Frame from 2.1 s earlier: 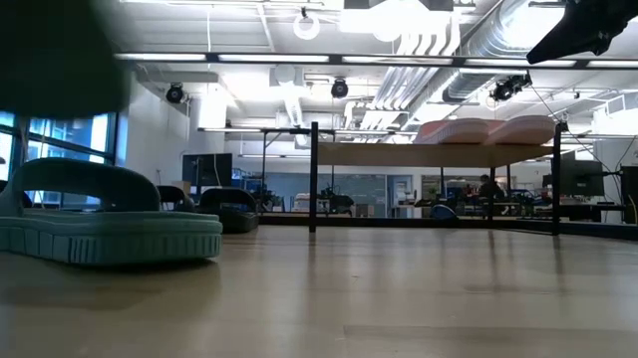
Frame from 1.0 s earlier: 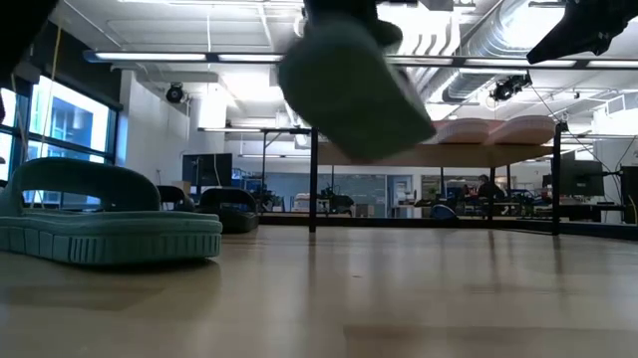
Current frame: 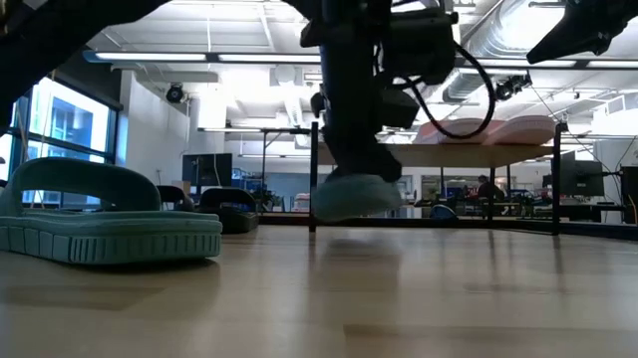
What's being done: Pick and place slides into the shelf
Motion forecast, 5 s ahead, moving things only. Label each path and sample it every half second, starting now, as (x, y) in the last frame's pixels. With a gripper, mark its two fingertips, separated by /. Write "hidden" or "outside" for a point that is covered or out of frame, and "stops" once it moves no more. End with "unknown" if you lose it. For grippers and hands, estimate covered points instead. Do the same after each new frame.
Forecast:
green slide sandal: (356, 193) (351, 211) stops
robot's left gripper: (352, 179)/(352, 179) (343, 193)/(343, 193) (336, 197)/(336, 197) (336, 197)/(339, 203) (337, 193)/(345, 207) (337, 176)/(346, 186) (370, 128)/(364, 114) (384, 222)/(384, 222) (367, 247)/(367, 247) (364, 239)/(364, 239) (376, 241)/(376, 241)

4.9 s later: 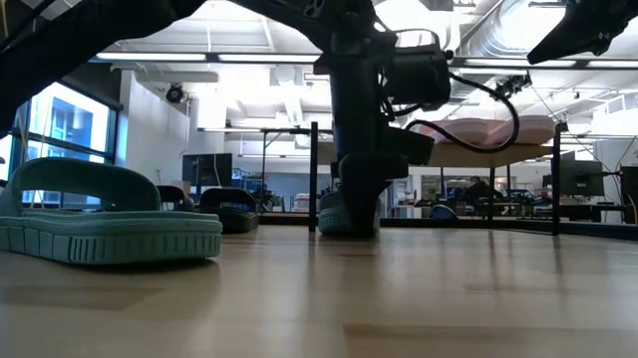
robot's left gripper: (367, 242)/(367, 242) (434, 197)/(434, 197) (411, 212)/(411, 212) (390, 215)/(390, 215) (378, 220)/(378, 220) (399, 203)/(399, 203) (416, 116)/(416, 116) (452, 49)/(452, 49) outside outside outside
robot's right gripper: (529, 59)/(529, 61) (529, 59)/(529, 61) (529, 59)/(529, 61) (529, 59)/(529, 61) (529, 59)/(529, 61) (529, 59)/(529, 61) (508, 104)/(508, 104) (468, 139)/(468, 139) (425, 177)/(425, 177) (416, 191)/(416, 191) (404, 207)/(404, 207)

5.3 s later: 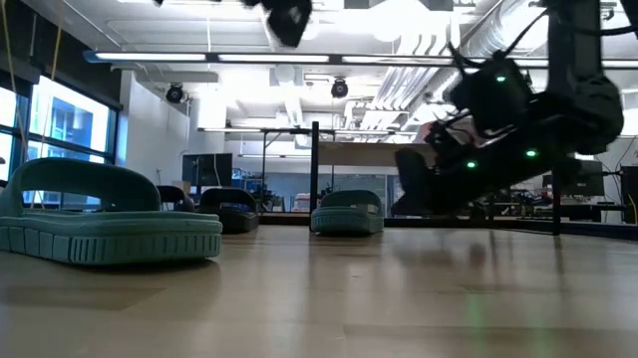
robot's left gripper: outside (326, 21)/(326, 21) (326, 20)/(326, 20) (326, 20)/(326, 20) (326, 21)/(326, 21) (326, 21)/(326, 21) (326, 21)/(326, 21) (326, 21)/(326, 21) (326, 21)/(326, 21) (327, 26)/(327, 26) (325, 30)/(325, 30)
robot's right gripper: (388, 210)/(388, 210) (371, 213)/(371, 213) (365, 213)/(365, 213) (367, 211)/(367, 211) (373, 181)/(373, 181) (364, 207)/(364, 207) (361, 218)/(361, 218) (362, 218)/(362, 218) (357, 214)/(357, 214) (361, 217)/(361, 217) (363, 201)/(363, 201)

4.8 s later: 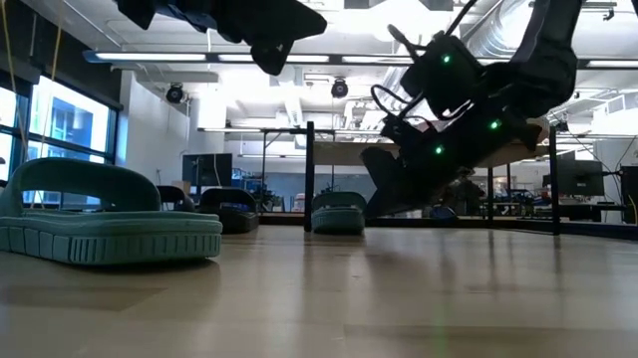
green slide sandal: (104, 218) (104, 218) (104, 218) (104, 218) (104, 218) (104, 218) (104, 218) (104, 218) (103, 216) (102, 213) (201, 177)
robot's left gripper: (327, 27)/(327, 27) (324, 32)/(324, 32) (324, 32)/(324, 32) outside (231, 39)/(231, 39) (150, 105)/(150, 105) (114, 106)/(114, 106) (94, 121)/(86, 123) (93, 181)/(89, 204) (90, 190)/(90, 192) (196, 138)/(196, 138)
robot's right gripper: (362, 212)/(362, 212) (389, 109)/(389, 109) (481, 44)/(481, 44) (544, 60)/(544, 60) (564, 80)/(564, 80) stops

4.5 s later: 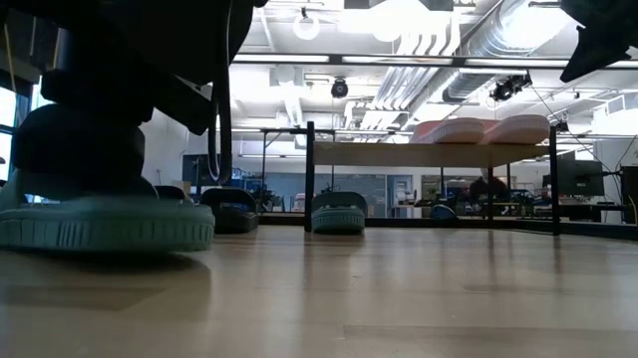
green slide sandal: (102, 213) (201, 177) (300, 141) (399, 105) (410, 162) (411, 196) (403, 202) (397, 207) (397, 209) (402, 217) (404, 217)
robot's left gripper: (90, 190)/(90, 192) (196, 138)/(196, 138) outside (402, 107)/(402, 107) (412, 151)/(412, 151) (406, 178)/(406, 178) (407, 192)/(407, 192) (399, 195)/(399, 195) (399, 194)/(399, 195) (397, 186)/(398, 199) (399, 150)/(400, 166)

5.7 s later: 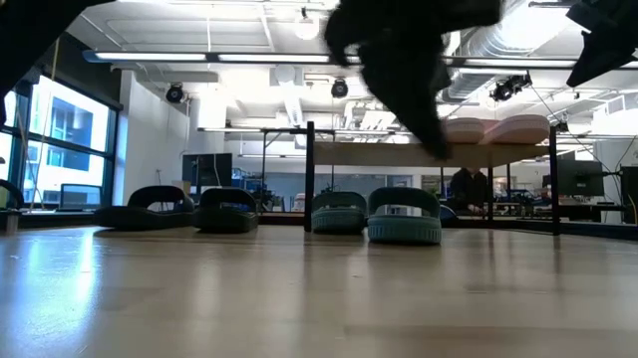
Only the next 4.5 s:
robot's left gripper: (442, 165)/(442, 165) (400, 238)/(400, 238) (408, 232)/(408, 232) (398, 227)/(398, 227) (398, 224)/(398, 224) (417, 227)/(417, 227) (464, 164)/(464, 164) (419, 149)/(419, 149) (292, 106)/(292, 106) (247, 116)/(247, 116)

